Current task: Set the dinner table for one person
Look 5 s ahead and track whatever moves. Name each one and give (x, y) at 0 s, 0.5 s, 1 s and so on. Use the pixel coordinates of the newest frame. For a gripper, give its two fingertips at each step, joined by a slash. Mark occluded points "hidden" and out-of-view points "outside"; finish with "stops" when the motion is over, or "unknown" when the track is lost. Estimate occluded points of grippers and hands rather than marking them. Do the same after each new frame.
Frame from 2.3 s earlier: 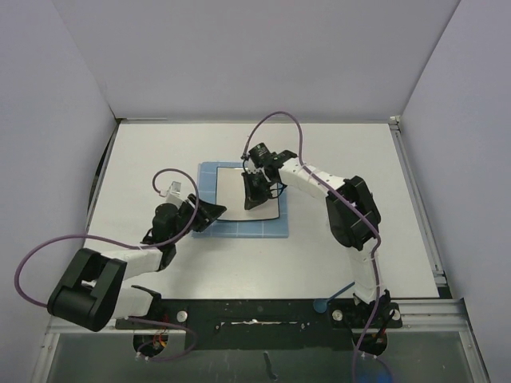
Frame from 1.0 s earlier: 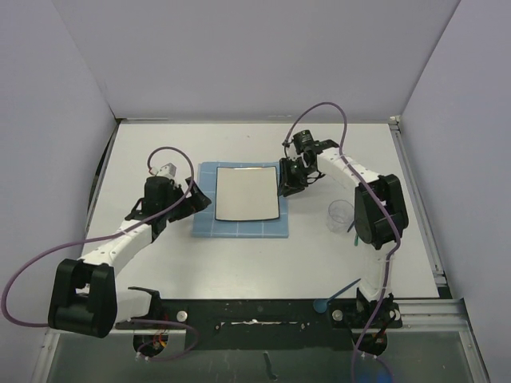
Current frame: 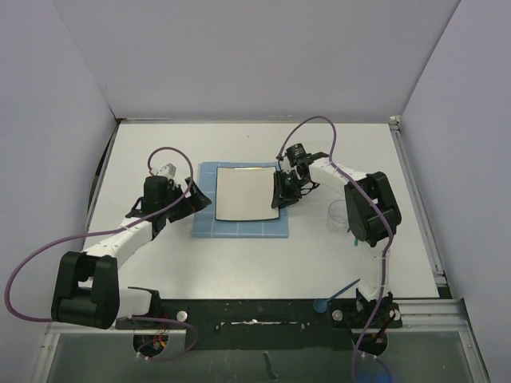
square white plate: (248, 194) (244, 195) (236, 198) (233, 199) (233, 199) (233, 199) (233, 199) (246, 198) (247, 198) (240, 199) (239, 198)
robot's left gripper: (189, 210)/(210, 201) (189, 210)/(210, 200) (190, 209)/(211, 198) (192, 208)/(212, 198) (193, 209)/(212, 199) (198, 208)/(217, 198) (204, 204)/(221, 195) (216, 201)/(234, 194) (216, 203)/(235, 195) (209, 207)/(227, 199) (208, 207)/(226, 198)
robot's right gripper: (273, 207)/(278, 207) (273, 206)/(276, 206) (263, 214)/(265, 214) (264, 213)/(266, 213) (279, 209)/(280, 209) (278, 209)/(280, 209) (278, 209)/(280, 209) (279, 209)/(280, 209) (278, 207)/(279, 207) (270, 205)/(271, 205) (269, 205)/(270, 205)

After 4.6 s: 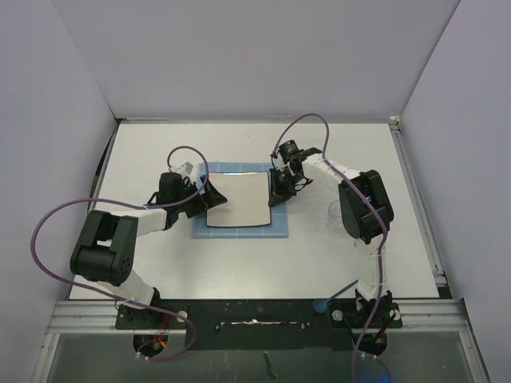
robot's left gripper: (208, 208)/(226, 199) (208, 206)/(226, 197) (208, 205)/(226, 196) (208, 205)/(226, 196) (208, 205)/(226, 196) (208, 209)/(227, 200) (208, 211)/(227, 202) (208, 210)/(227, 201) (208, 210)/(227, 202) (201, 211)/(222, 204) (193, 210)/(216, 204)
robot's right gripper: (269, 205)/(271, 205) (269, 205)/(270, 206) (269, 206)/(270, 206) (269, 206)/(270, 206) (269, 205)/(270, 205) (269, 205)/(271, 206) (270, 210)/(271, 210) (270, 210)/(271, 210) (270, 210)/(271, 210) (271, 210)/(273, 210) (279, 198)/(293, 198)

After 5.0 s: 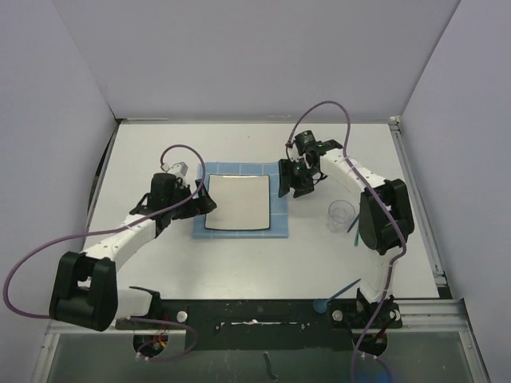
clear drinking glass: (340, 216) (340, 216) (340, 216) (340, 216) (340, 216) (339, 216) (332, 213) (318, 201) (304, 189) (290, 177) (279, 173)
robot's left gripper: (192, 209)/(216, 204) (173, 195)/(200, 189) (147, 166)/(174, 153) (151, 193)/(178, 181) stops
robot's right gripper: (280, 195)/(294, 195) (320, 166)/(335, 166) (332, 165)/(360, 169) (341, 173)/(371, 178) (337, 205)/(366, 212) (347, 213)/(356, 216) (349, 212)/(351, 213) (333, 196)/(334, 196) (316, 182)/(317, 183) (301, 166)/(303, 166) (291, 167)/(293, 167)

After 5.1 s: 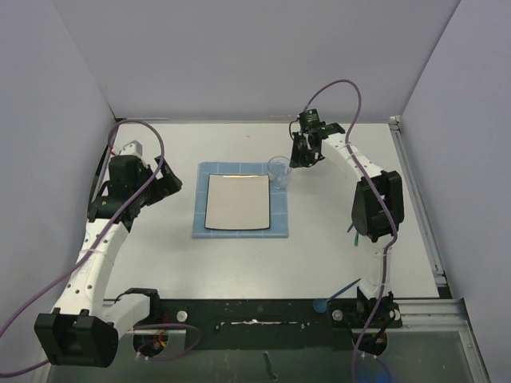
clear drinking glass: (279, 172) (278, 170) (277, 168) (278, 170) (278, 171) (276, 171) (273, 169) (272, 165) (279, 160) stops
robot's left gripper: (154, 194)/(180, 182) (154, 195)/(180, 182) (154, 195)/(180, 182) (154, 195)/(180, 182) (155, 197)/(181, 184) (154, 198)/(180, 185) (154, 198)/(180, 185) (156, 200)/(182, 187) (162, 201)/(187, 189) stops
robot's right gripper: (291, 166)/(293, 166) (289, 160)/(291, 160) (288, 158)/(290, 159) (289, 163)/(291, 163) (274, 177)/(289, 180) (275, 174)/(289, 177) (283, 176)/(286, 177) (280, 167)/(283, 167) (289, 165)/(291, 165) (292, 170)/(294, 171) (279, 167)/(299, 172)

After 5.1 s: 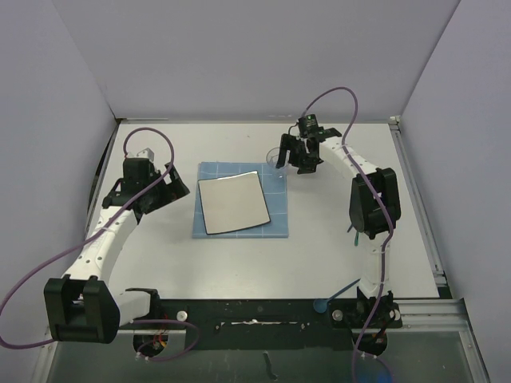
robot's left gripper: (163, 202)/(188, 190) (169, 208)/(193, 196) (193, 202)/(195, 202) (194, 208)/(195, 207) (198, 200)/(199, 200) (200, 201)/(201, 201) (206, 198)/(207, 197) (208, 194)/(210, 194) stops
robot's right gripper: (278, 167)/(298, 172) (278, 145)/(299, 150) (279, 191)/(281, 191) (273, 200)/(275, 200) (274, 206)/(275, 206) (275, 209)/(276, 209) (276, 214)/(277, 214) stops

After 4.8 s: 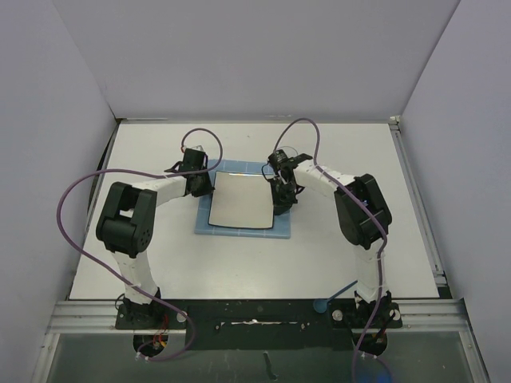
robot's left gripper: (211, 192)/(212, 192) (211, 192)/(212, 192) (211, 193)/(212, 192) (210, 196)/(212, 195) (209, 202)/(211, 202) (210, 207)/(211, 206) (213, 213)/(215, 213) (213, 213)/(215, 213) (213, 212)/(215, 212) (213, 211)/(214, 211) (212, 205)/(214, 205)

